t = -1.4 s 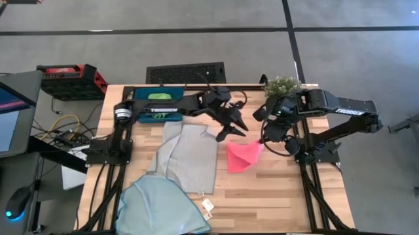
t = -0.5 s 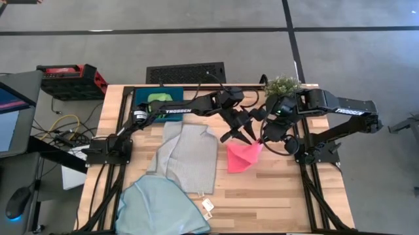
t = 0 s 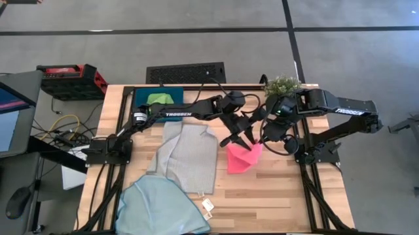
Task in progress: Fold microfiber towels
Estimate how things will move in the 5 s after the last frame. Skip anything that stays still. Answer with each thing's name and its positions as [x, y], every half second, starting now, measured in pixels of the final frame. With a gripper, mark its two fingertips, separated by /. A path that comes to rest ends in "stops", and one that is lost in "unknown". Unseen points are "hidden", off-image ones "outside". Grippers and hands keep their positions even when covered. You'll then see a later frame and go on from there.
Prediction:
pink microfiber towel: [243, 157] [243, 157] [243, 157] [244, 157] [244, 157] [241, 149] [232, 125] [241, 110] [236, 134] [232, 144] [228, 146]
robot's left gripper: [255, 147]/[251, 150] [248, 152]/[244, 155] [247, 154]/[244, 157] [246, 152]/[243, 156] [242, 148]/[242, 148] [240, 142]/[240, 142] [230, 109]/[230, 109] [226, 113]/[226, 113] [222, 140]/[222, 140] [220, 155]/[220, 155] [215, 157]/[215, 159]
robot's right gripper: [260, 143]/[260, 143] [261, 143]/[260, 143] [261, 143]/[260, 143] [262, 140]/[261, 140] [263, 139]/[263, 138] [263, 138]/[263, 137] [262, 107]/[262, 107] [263, 111]/[263, 111] [266, 139]/[265, 139] [266, 156]/[266, 156] [266, 161]/[265, 157]

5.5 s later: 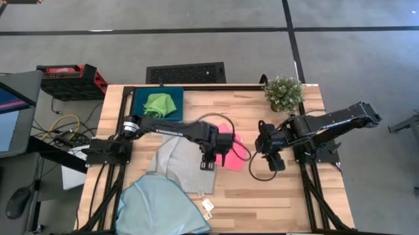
robot's left gripper: [212, 152]/[212, 158] [208, 127]/[209, 133] [202, 117]/[204, 123] [202, 117]/[204, 123] [203, 122]/[204, 128] [216, 122]/[217, 127] [218, 120]/[218, 125] [226, 120]/[226, 125] [222, 120]/[222, 126] stops
robot's right gripper: [262, 158]/[260, 148] [240, 139]/[241, 131] [232, 142]/[234, 135] [234, 141]/[236, 136] [241, 135]/[241, 135] [243, 135]/[243, 135] stops

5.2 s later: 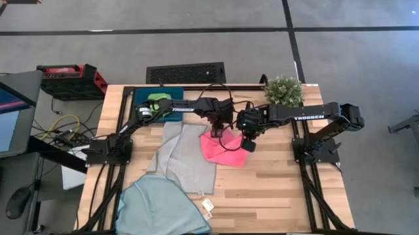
pink microfiber towel: [225, 146] [225, 146] [225, 146] [225, 146] [225, 146] [225, 146] [232, 129] [236, 108] [234, 98] [234, 101] [233, 101]
robot's left gripper: [222, 123]/[221, 127] [221, 128]/[221, 128] [220, 128]/[220, 128] [219, 125]/[219, 128] [218, 128]/[218, 132] [217, 129]/[217, 130] [219, 113]/[219, 113] [211, 88]/[211, 88] [206, 81]/[206, 81] [209, 97]/[209, 97] [207, 92]/[207, 92]
robot's right gripper: [244, 134]/[244, 134] [244, 134]/[244, 134] [244, 134]/[244, 134] [244, 134]/[244, 134] [244, 134]/[244, 134] [245, 134]/[245, 134] [251, 122]/[252, 122] [257, 100]/[257, 100] [258, 84]/[258, 84] [255, 89]/[256, 89] [256, 88]/[256, 88]

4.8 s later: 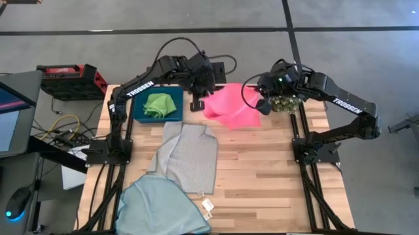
pink microfiber towel: [233, 106] [232, 94] [230, 83] [229, 106] [228, 129] stops
robot's left gripper: [207, 96]/[207, 96] [206, 83]/[206, 83] [202, 71]/[202, 71] [199, 107]/[199, 107] [194, 135]/[194, 135] [197, 131]/[197, 131] [200, 123]/[200, 123] [202, 116]/[203, 118] [203, 112]/[206, 117] [203, 111]/[206, 116] [200, 107]/[203, 113]
robot's right gripper: [255, 90]/[255, 90] [257, 85]/[257, 85] [259, 75]/[259, 75] [259, 110]/[259, 110] [259, 135]/[259, 135] [258, 133]/[258, 133] [255, 126]/[255, 126] [256, 124]/[257, 122] [255, 122]/[258, 116] [257, 143]/[256, 134] [253, 145]/[252, 137]

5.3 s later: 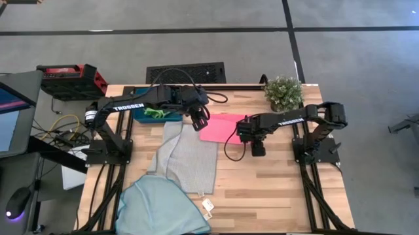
pink microfiber towel: [228, 129] [226, 129] [220, 128] [216, 128] stops
robot's left gripper: [200, 107]/[203, 113] [200, 108]/[203, 114] [198, 112]/[201, 118] [197, 115]/[201, 121] [194, 115]/[198, 121] [193, 115]/[197, 121] [191, 116]/[195, 122] [188, 118]/[191, 124] [201, 134]/[200, 141] [204, 136]/[202, 143] [203, 131]/[202, 137]
robot's right gripper: [254, 144]/[253, 137] [252, 140]/[252, 139] [234, 127]/[234, 127] [219, 124]/[218, 124] [208, 124]/[208, 123] [206, 125]/[206, 123] [208, 128]/[206, 121] [222, 123]/[221, 114] [226, 117]/[226, 108] stops

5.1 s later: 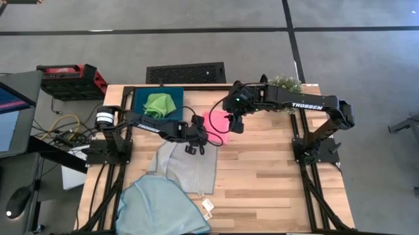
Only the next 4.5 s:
pink microfiber towel: [214, 128] [213, 128] [213, 124] [199, 112] [185, 102] [174, 105] [171, 105] [169, 106] stops
robot's left gripper: [204, 131]/[202, 136] [198, 134]/[198, 134] [200, 126]/[200, 126] [188, 104]/[188, 104] [170, 92]/[170, 92] [156, 105]/[156, 105] [156, 114]/[156, 114] [157, 113]/[158, 117] [161, 107]/[164, 112] [168, 103]/[171, 108]

